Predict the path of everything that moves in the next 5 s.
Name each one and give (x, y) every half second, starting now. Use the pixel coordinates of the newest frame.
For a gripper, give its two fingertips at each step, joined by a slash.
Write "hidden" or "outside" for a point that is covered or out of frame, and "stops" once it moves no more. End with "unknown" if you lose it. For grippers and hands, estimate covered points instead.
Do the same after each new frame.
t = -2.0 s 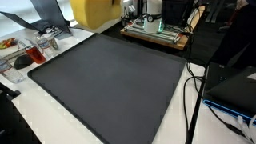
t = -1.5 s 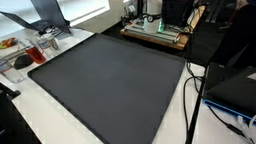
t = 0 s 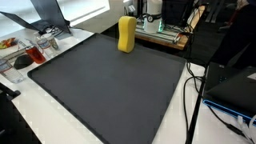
yellow sponge: (127, 34) (135, 38) (140, 41) stops
gripper: outside outside outside outside (120, 5)/(137, 8) (129, 11)/(145, 14) (140, 10)/(155, 14) (145, 9)/(159, 15) (143, 11)/(157, 16) (126, 13)/(140, 16) (116, 19)/(124, 20)

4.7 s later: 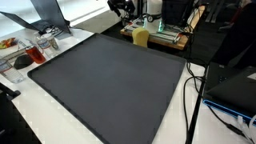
gripper: (119, 16)/(131, 18) (115, 21)/(121, 22) (118, 26)/(120, 26) (120, 29)/(121, 30) (120, 29)/(120, 32) (119, 28)/(117, 31) (120, 26)/(117, 29) (124, 24)/(122, 28) (129, 23)/(129, 27) (134, 27)/(133, 32) (133, 33)/(133, 38)

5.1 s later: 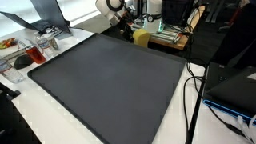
yellow sponge: (141, 41) (140, 42) (140, 40) (139, 36) (134, 27) (130, 18) (127, 13) (126, 10) (124, 9) (115, 1) hidden
gripper: (133, 34)/(133, 40) (135, 38)/(135, 41) (135, 39)/(135, 40) (134, 34)/(134, 35) (128, 25)/(128, 25) (124, 13)/(124, 13) (121, 5)/(121, 5) (122, 0)/outside outside outside outside

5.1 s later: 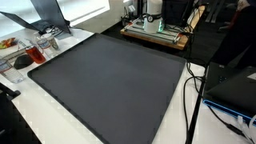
gripper: outside outside outside outside outside outside outside outside outside outside (111, 0)/(130, 16)

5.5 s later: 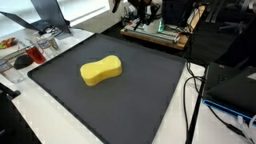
gripper: (114, 12)/(133, 28) (112, 10)/(130, 27) (118, 15)/(132, 36) (125, 39)/(137, 58) (129, 50)/(143, 66) (128, 47)/(142, 61) (124, 40)/(139, 51) (122, 37)/(137, 44) (113, 33)/(128, 37) (106, 28)/(119, 30) (93, 21)/(103, 23)

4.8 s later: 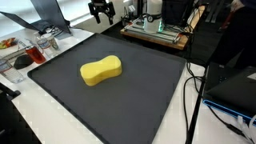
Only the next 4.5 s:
gripper: (99, 23)/(111, 25) (84, 21)/(94, 24) (69, 19)/(79, 22) (65, 19)/(75, 22) (64, 23)/(76, 22) (63, 27)/(78, 24) (62, 33)/(78, 27) (63, 40)/(81, 31) (65, 48)/(86, 39) (78, 49)/(98, 42)

